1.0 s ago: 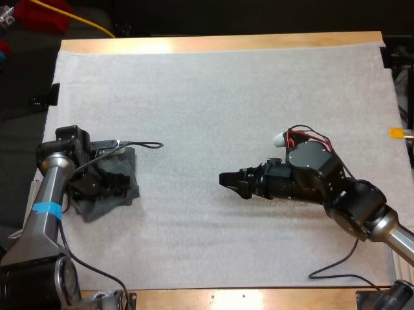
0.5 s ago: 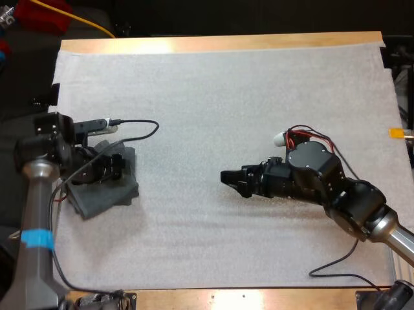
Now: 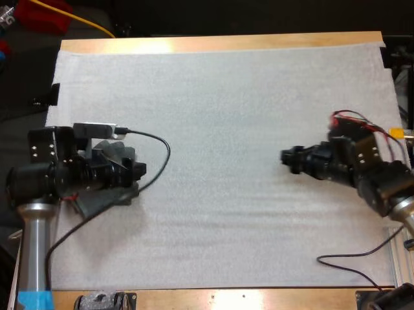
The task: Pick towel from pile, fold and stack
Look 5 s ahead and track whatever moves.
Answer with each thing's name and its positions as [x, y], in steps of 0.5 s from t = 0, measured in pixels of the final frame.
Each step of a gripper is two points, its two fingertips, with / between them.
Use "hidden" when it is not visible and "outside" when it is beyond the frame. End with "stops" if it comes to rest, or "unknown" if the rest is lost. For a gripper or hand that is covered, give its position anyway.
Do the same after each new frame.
robot's left gripper: [119, 163]/[145, 160] [101, 165]/[133, 164] [95, 170]/[130, 171] [70, 196]/[110, 198] [69, 232]/[108, 236] [78, 244]/[116, 249] [101, 233]/[134, 238] [101, 223]/[134, 230] [101, 223]/[134, 230] [101, 223]/[134, 230] [105, 224]/[138, 232]
robot's right gripper: [283, 155]/[308, 148] [342, 171]/[372, 166] [381, 169]/outside [385, 202]/outside [387, 223]/outside [389, 224]/outside [390, 218]/outside [380, 220]/outside [375, 222]/[409, 221] stops

